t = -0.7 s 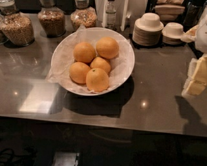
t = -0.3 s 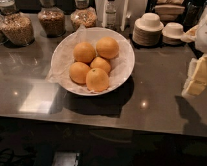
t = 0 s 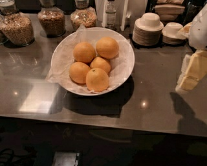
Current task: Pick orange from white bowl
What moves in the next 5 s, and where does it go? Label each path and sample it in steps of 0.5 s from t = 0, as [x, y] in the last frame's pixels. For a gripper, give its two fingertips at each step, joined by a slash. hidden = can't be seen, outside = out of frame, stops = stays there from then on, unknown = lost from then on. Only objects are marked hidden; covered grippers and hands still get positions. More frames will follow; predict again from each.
robot gripper: [180, 92]/[177, 36] [163, 80]/[161, 31] [150, 70]/[147, 23] [137, 63]/[132, 17] [124, 63]/[115, 16] [111, 63]/[98, 15] [104, 64]/[92, 18] [100, 66]/[92, 23] [96, 68]/[91, 29] [99, 68]/[96, 28] [107, 61]/[107, 20]

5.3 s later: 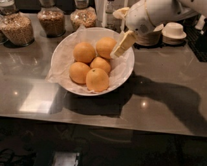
orange: [107, 48] [107, 48] [107, 48] [107, 48] [107, 48] [107, 48] [106, 48] [107, 48] [109, 48] [106, 47] [100, 38]
robot gripper: [113, 57]/[114, 14] [114, 56]/[114, 10] [111, 61]/[109, 15] [108, 65]/[104, 24] [106, 65]/[103, 31] [104, 66]/[103, 36] [103, 64]/[103, 37] [103, 60]/[104, 37] [104, 58]/[105, 38] [102, 57]/[103, 36] [98, 51]/[95, 25]

